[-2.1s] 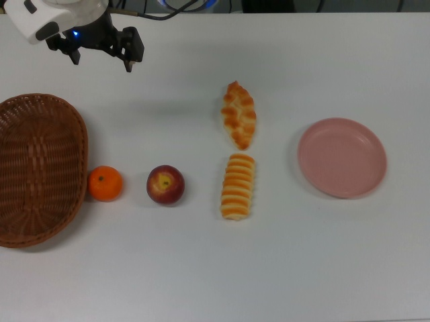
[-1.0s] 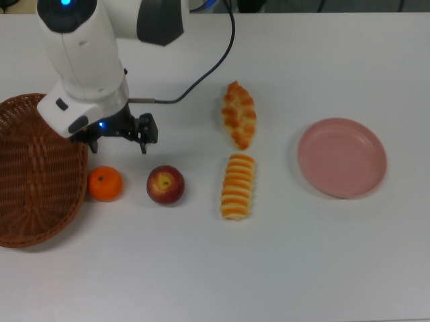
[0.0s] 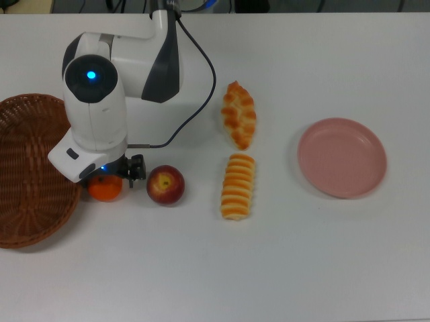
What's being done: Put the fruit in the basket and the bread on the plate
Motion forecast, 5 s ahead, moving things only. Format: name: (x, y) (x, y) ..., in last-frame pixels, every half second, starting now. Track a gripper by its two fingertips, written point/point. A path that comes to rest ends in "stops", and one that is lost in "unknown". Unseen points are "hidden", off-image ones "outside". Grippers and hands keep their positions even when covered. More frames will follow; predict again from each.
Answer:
orange: (105, 184) (103, 184) (110, 186) (96, 181) (37, 161) stops
gripper: (86, 185)/(128, 185) (81, 187)/(121, 187) (90, 190)/(124, 189) (89, 187)/(125, 188) (6, 154)/(44, 163) (16, 160)/(50, 167) (0, 155)/(44, 166) (61, 166)/(110, 170) (201, 165)/(242, 157) (224, 179)/(254, 168) (232, 179)/(245, 175)

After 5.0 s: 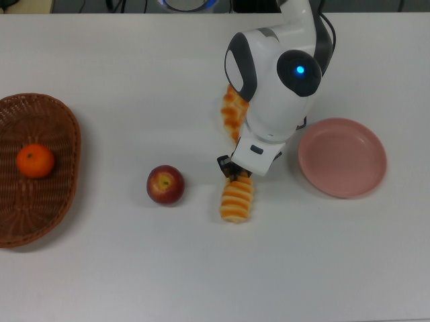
ridged bread roll: (238, 189) (255, 187) (339, 158) (328, 150) stops
red apple: (165, 184) (165, 184) (165, 184) (165, 184) (165, 184) (165, 184) (166, 184) (154, 184) (131, 183) (28, 165) (1, 169)
gripper: (232, 179)/(245, 175) (250, 175)/(258, 173) (333, 148)/(340, 144) (326, 140)/(344, 131) (226, 151)/(269, 146) (132, 165)/(174, 162) (142, 169)/(183, 165) (147, 191)/(186, 187) (134, 191)/(173, 191) outside/(30, 167) outside/(20, 175)

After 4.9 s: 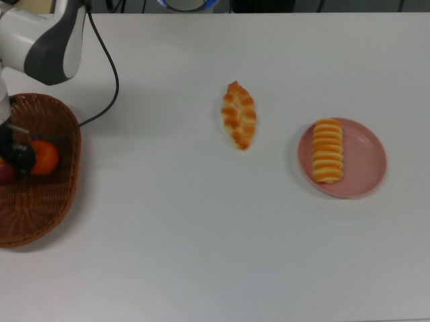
red apple: (1, 167) (3, 176) stops
pointed braided bread: (239, 115) (239, 115) (239, 115) (239, 115) (239, 115) (239, 115) (238, 115) (249, 115) (312, 129) (359, 139) (364, 147)
gripper: outside/(19, 174) outside/(19, 175) (38, 149)/(83, 160) (177, 136)/(218, 132) (224, 122)/(257, 112) (228, 124)/(252, 116) (235, 122)/(242, 119) (242, 122)/(250, 120) (305, 138)/(314, 136) (372, 134)/(380, 131) (362, 152)/(371, 149)

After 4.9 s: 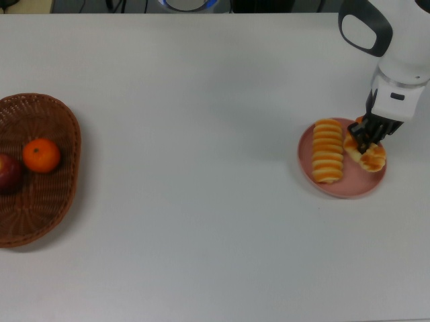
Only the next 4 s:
gripper: (363, 151)/(371, 148) (337, 157)/(367, 151) (247, 92)/(297, 88) (137, 47)/(186, 53) (103, 53)/(151, 59) (106, 68)/(154, 73) (105, 76)/(153, 79) (108, 76)/(156, 79) (109, 76)/(157, 79)

